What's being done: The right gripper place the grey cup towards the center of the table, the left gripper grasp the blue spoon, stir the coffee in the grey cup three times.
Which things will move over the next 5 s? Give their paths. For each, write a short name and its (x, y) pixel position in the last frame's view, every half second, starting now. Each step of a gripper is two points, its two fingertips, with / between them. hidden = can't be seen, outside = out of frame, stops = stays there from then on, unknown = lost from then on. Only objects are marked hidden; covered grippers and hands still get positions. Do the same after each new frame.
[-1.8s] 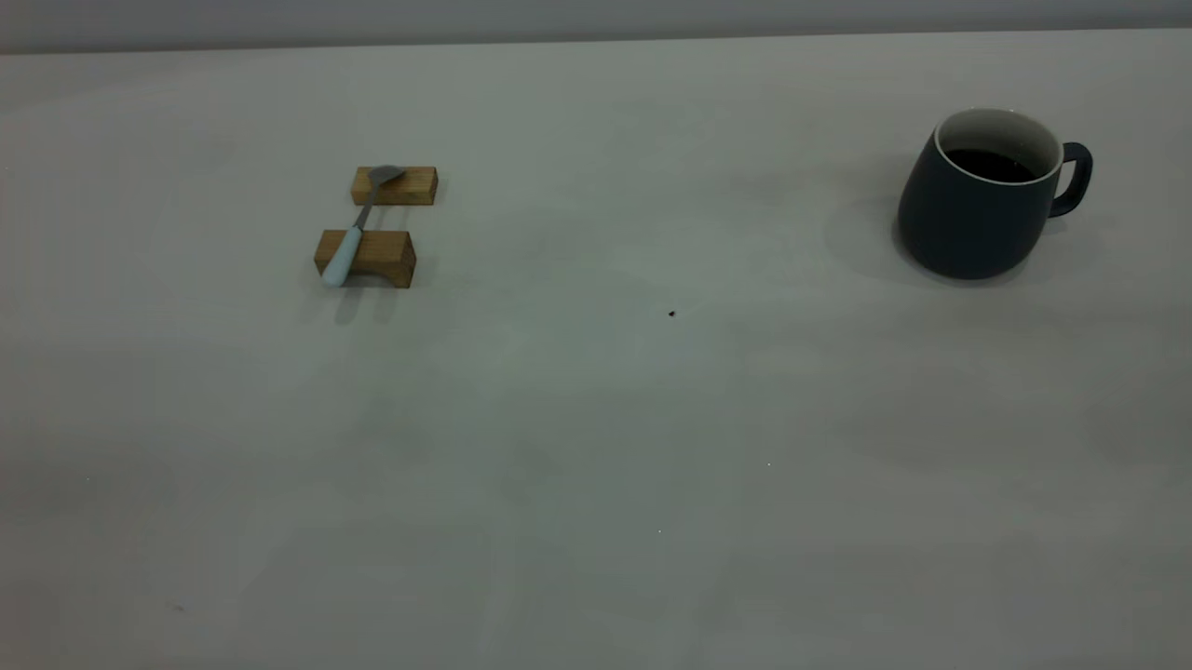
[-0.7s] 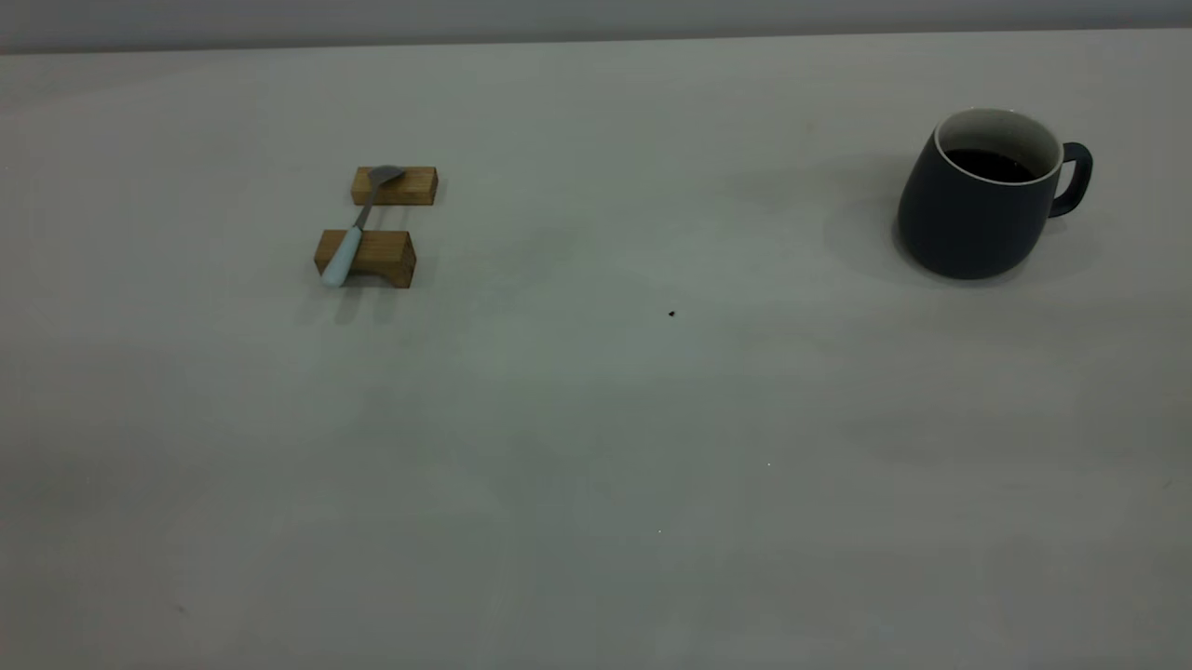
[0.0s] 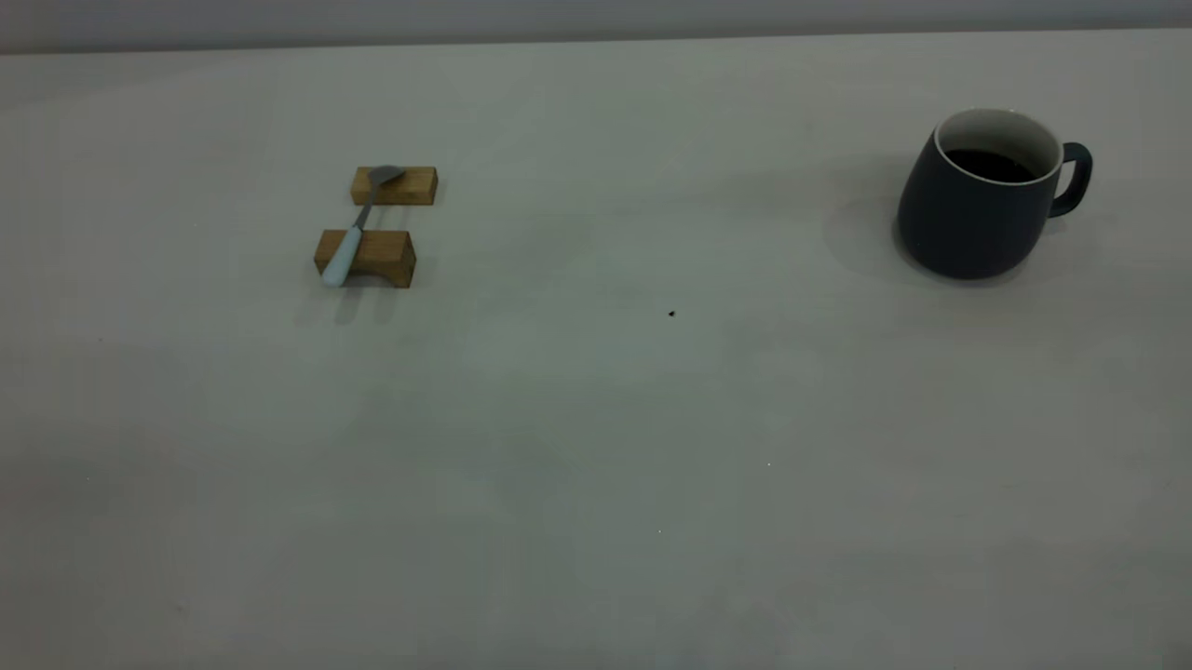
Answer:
dark grey cup of coffee: (987, 194) (987, 194) (987, 194) (987, 194) (987, 194) (948, 192) (897, 190) (778, 202) (707, 210) (691, 212) (691, 212)
robot's right gripper: outside outside (1176, 89)/outside (1155, 163)/(1148, 85) (1101, 181)/(1090, 101) (1080, 193)/(1071, 129) (990, 200)/(987, 158) (856, 228)/(855, 186) (770, 253)/(772, 210) (751, 181)/(788, 114) outside

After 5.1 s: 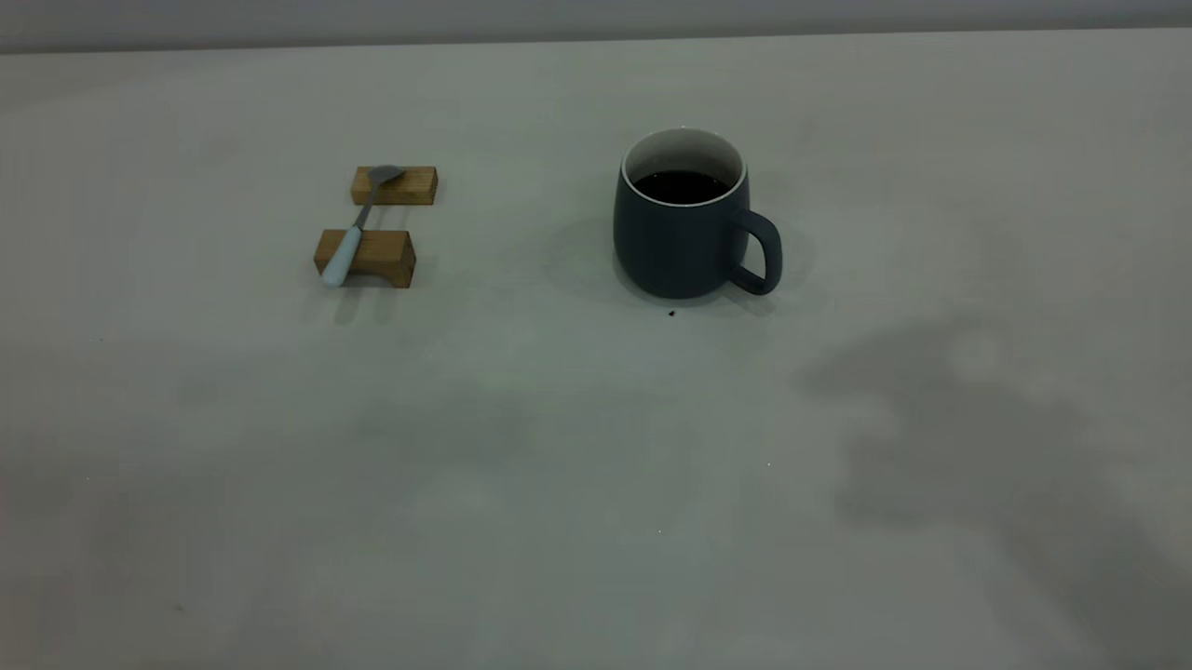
robot's left gripper: outside outside outside outside outside outside outside outside (43, 102)/(113, 77) (161, 226)/(264, 225) (287, 273)/(370, 276)

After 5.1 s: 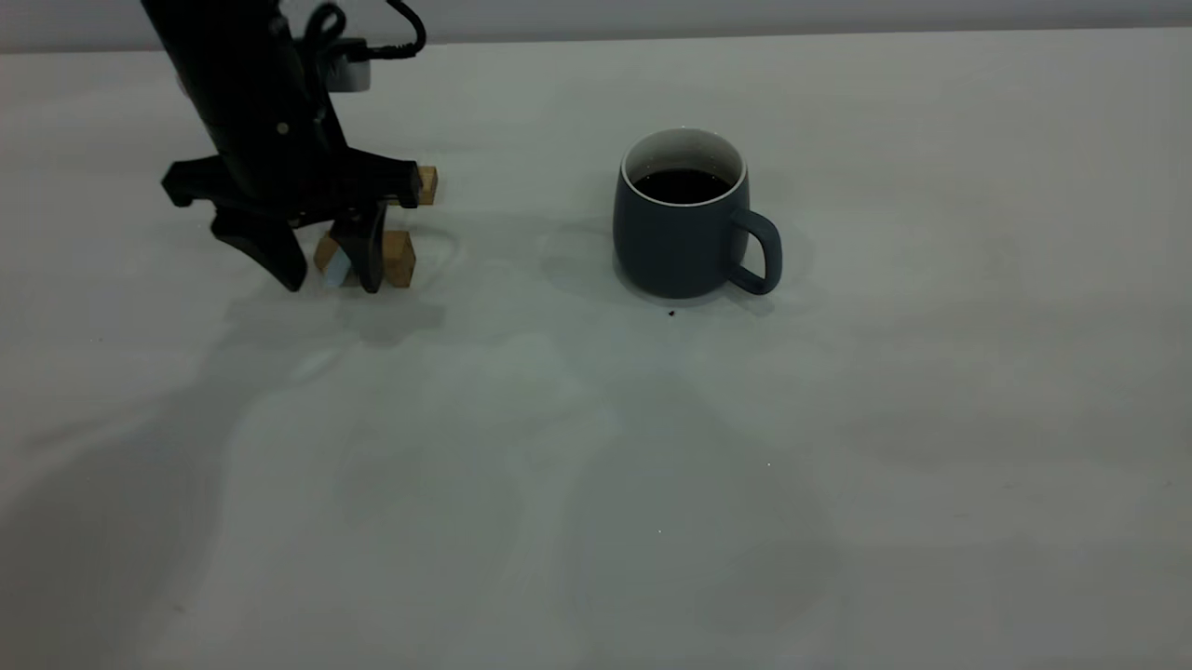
blue-handled spoon: (361, 225) (417, 145) (473, 66) (545, 7) (667, 40) (711, 108) (706, 121) (697, 142) (711, 130) (700, 140) (689, 149)
robot's left gripper: (300, 279)/(378, 281) (350, 267)/(369, 267) (365, 68)/(387, 62) outside outside (746, 67)/(749, 55) (755, 80)/(757, 67) (735, 101)/(739, 86) (725, 113)/(729, 101) (759, 68)/(763, 53) (730, 114)/(733, 102)

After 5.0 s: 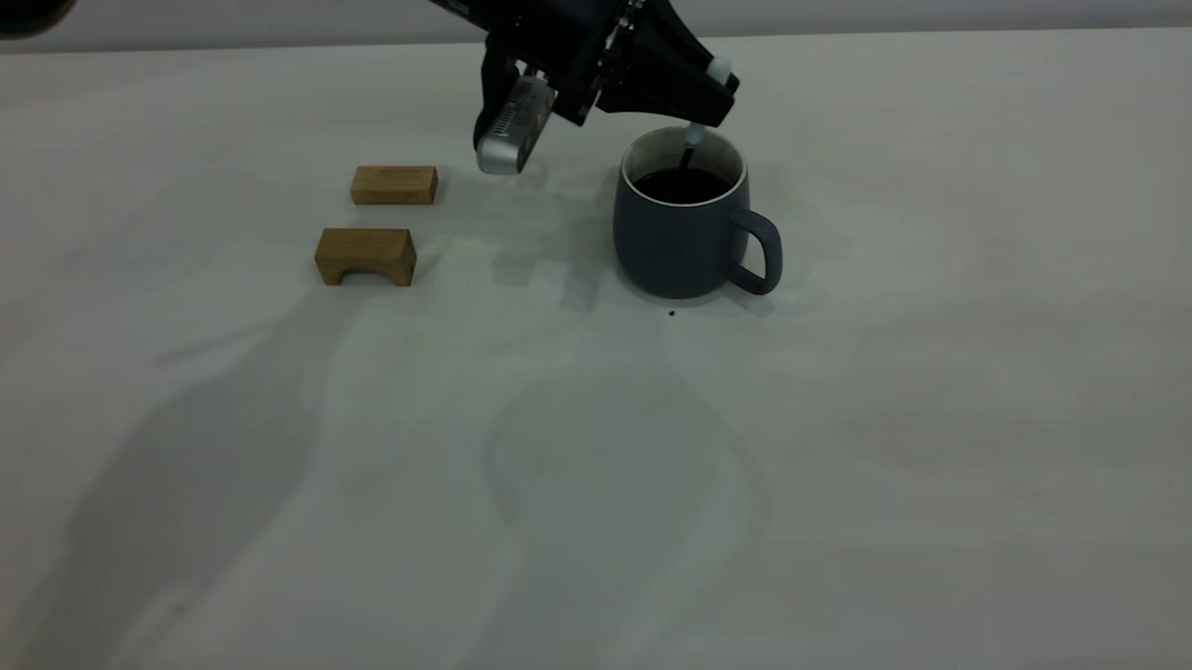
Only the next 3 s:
blue-handled spoon: (689, 149) (706, 166) (723, 182) stops
robot's left gripper: (730, 114)/(733, 102) (713, 137)/(726, 105) (534, 89)/(583, 50) outside outside outside outside

